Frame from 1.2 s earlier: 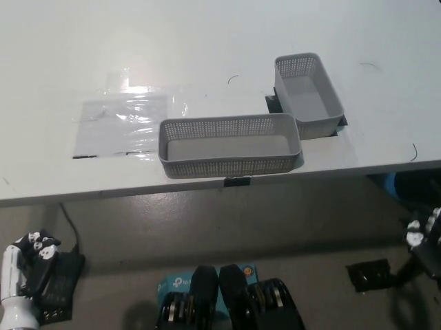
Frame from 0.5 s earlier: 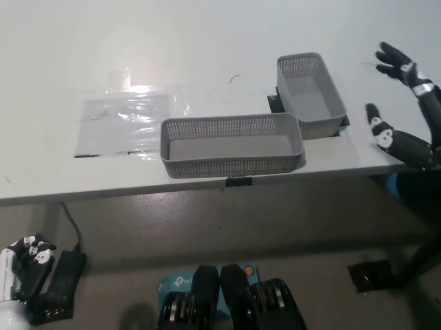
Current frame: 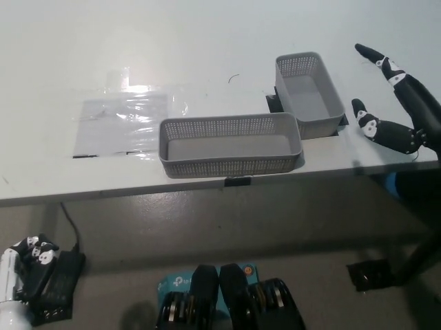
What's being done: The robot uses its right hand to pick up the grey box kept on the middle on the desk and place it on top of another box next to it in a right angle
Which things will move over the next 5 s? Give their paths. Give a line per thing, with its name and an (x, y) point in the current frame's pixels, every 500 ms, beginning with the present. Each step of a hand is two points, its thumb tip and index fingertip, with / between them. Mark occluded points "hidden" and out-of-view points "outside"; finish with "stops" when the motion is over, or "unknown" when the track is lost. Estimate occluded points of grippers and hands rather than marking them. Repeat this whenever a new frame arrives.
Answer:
short grey plastic basket: (309, 95) (309, 95) (309, 95) (308, 95) (304, 94) (339, 88) (347, 89) (349, 78) (357, 49) (282, 85) (245, 112)
left robot hand: (54, 247)/(44, 237) (55, 252)/(44, 242) (56, 254)/(45, 243) (57, 253)/(46, 243) (58, 250)/(48, 239) (60, 250)/(50, 238) (66, 252)/(56, 240) (66, 258)/(58, 245) (64, 258)/(56, 245) (68, 254)/(60, 240) (76, 253)/(68, 239)
right robot hand: (356, 100)/(356, 46) (331, 120)/(324, 69) (317, 128)/(305, 82) (320, 133)/(303, 91) (317, 157)/(293, 114) (324, 137)/(314, 120) (323, 138)/(315, 121) (320, 116)/(317, 99) (327, 80)/(324, 62) (263, 108)/(258, 91) (231, 144)/(223, 129)

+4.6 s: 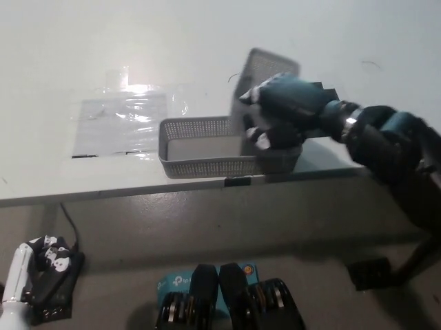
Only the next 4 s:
short grey plastic basket: (263, 96) (241, 116) (233, 121) (228, 117) (224, 117) stops
left robot hand: (70, 253)/(61, 239) (78, 254)/(70, 239) (82, 254)/(74, 240) (82, 257)/(75, 242) (82, 261)/(76, 246) (82, 266)/(76, 252) (83, 269)/(77, 256) (74, 269)/(69, 256) (74, 267)/(69, 254)
right robot hand: (247, 117)/(241, 100) (227, 151)/(219, 137) (218, 158)/(210, 136) (217, 144)/(190, 112) (245, 137)/(200, 84) (300, 133)/(260, 43) (350, 186)/(348, 132) (365, 229)/(375, 197) (358, 247)/(364, 215)

